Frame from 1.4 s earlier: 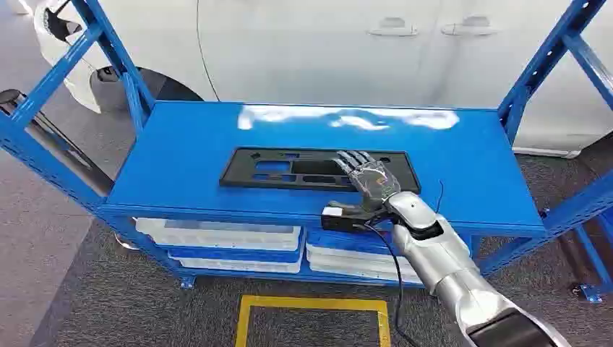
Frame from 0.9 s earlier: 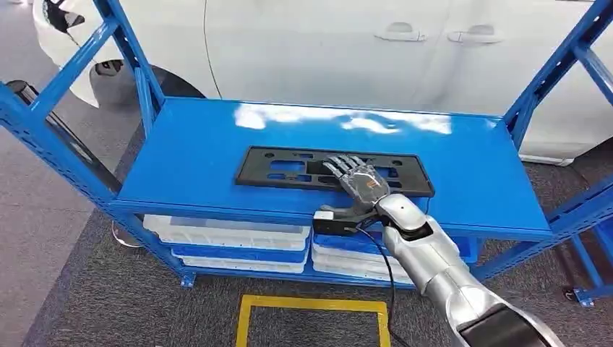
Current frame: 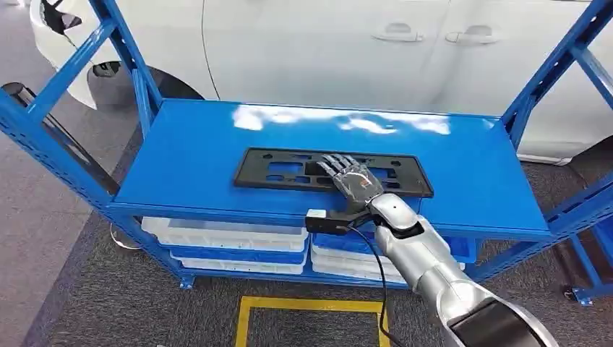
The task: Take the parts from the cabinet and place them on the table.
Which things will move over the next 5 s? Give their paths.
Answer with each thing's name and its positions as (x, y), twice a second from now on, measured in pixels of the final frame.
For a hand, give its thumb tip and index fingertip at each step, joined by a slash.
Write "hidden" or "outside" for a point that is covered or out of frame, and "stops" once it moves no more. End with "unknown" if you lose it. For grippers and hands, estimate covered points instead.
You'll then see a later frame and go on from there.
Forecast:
black license plate holder: (332, 173) (332, 177) (331, 181) (332, 183) (330, 177) (306, 149) (273, 106) (254, 88) (255, 77) (285, 78) (304, 81)
right robot hand: (320, 211)/(318, 163) (324, 206)/(320, 169) (328, 201)/(322, 175) (332, 198)/(325, 178) (332, 192)/(326, 171) (320, 170)/(321, 148) (302, 138)/(309, 116) (283, 119)/(296, 89) (283, 106)/(299, 72) (308, 105)/(327, 75) (325, 110)/(346, 83)

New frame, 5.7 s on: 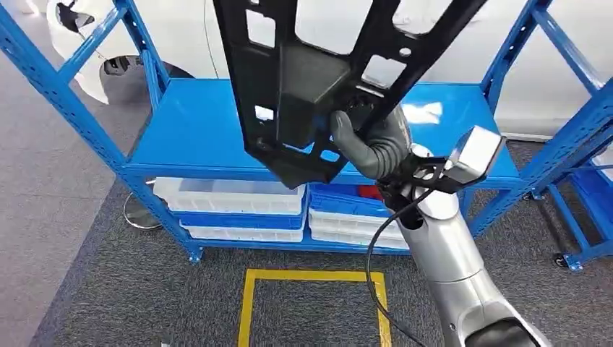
black license plate holder: (319, 81) (321, 81) (337, 143) (349, 252) (348, 258) (333, 193) (328, 146) (314, 134) (315, 138) (319, 144) (321, 147)
right robot hand: (338, 114)/(360, 88) (339, 114)/(362, 88) (347, 162)/(362, 143) (357, 260)/(365, 250) (359, 269)/(364, 258) (354, 210)/(350, 198) (346, 167)/(338, 150) (333, 154)/(324, 136) (335, 158)/(325, 140) (336, 163)/(327, 145) (341, 166)/(331, 149)

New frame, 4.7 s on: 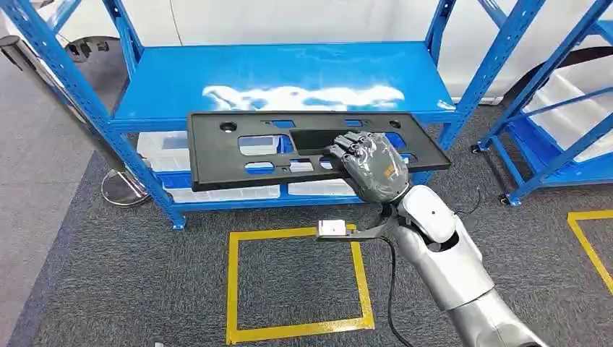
black license plate holder: (318, 147) (324, 147) (332, 147) (348, 147) (361, 147) (369, 148) (370, 148) (377, 148) (386, 149) (397, 150) (406, 150)
right robot hand: (337, 166)/(328, 149) (343, 166)/(333, 149) (349, 167)/(340, 150) (356, 168)/(347, 151) (363, 169)/(353, 151) (367, 169)/(359, 151) (368, 170)/(360, 151) (374, 168)/(365, 150) (382, 169)/(373, 150) (391, 169)/(382, 150) (398, 167)/(390, 148)

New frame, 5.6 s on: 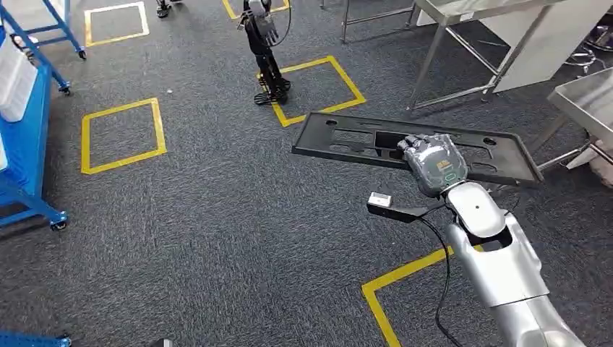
black license plate holder: (415, 149) (416, 153) (417, 154) (423, 160) (425, 158) (429, 153) (428, 161) (429, 166) stops
right robot hand: (406, 164)/(398, 145) (407, 167)/(399, 147) (408, 169)/(400, 148) (413, 174)/(406, 154) (416, 172)/(408, 151) (420, 167)/(412, 147) (418, 173)/(411, 154) (419, 178)/(411, 159) stops

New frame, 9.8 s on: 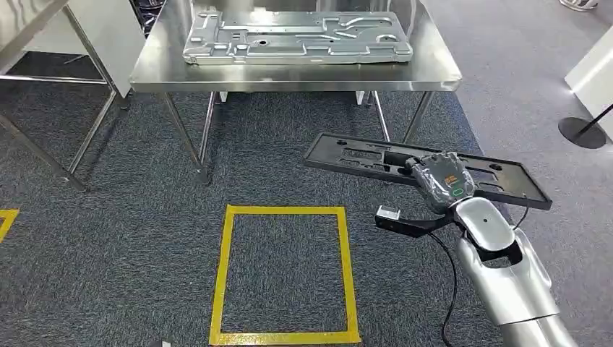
black license plate holder: (424, 170) (423, 169) (425, 167) (427, 166) (427, 169) (429, 171) (432, 169) (436, 161) (431, 161) (433, 155) (431, 156)
right robot hand: (414, 181)/(406, 161) (413, 180)/(405, 160) (414, 178)/(407, 158) (415, 177)/(408, 157) (416, 180)/(408, 160) (418, 183)/(410, 162) (420, 180)/(413, 159) (423, 173)/(416, 153) (419, 173)/(411, 153) (420, 166)/(412, 146) (419, 168)/(411, 148)

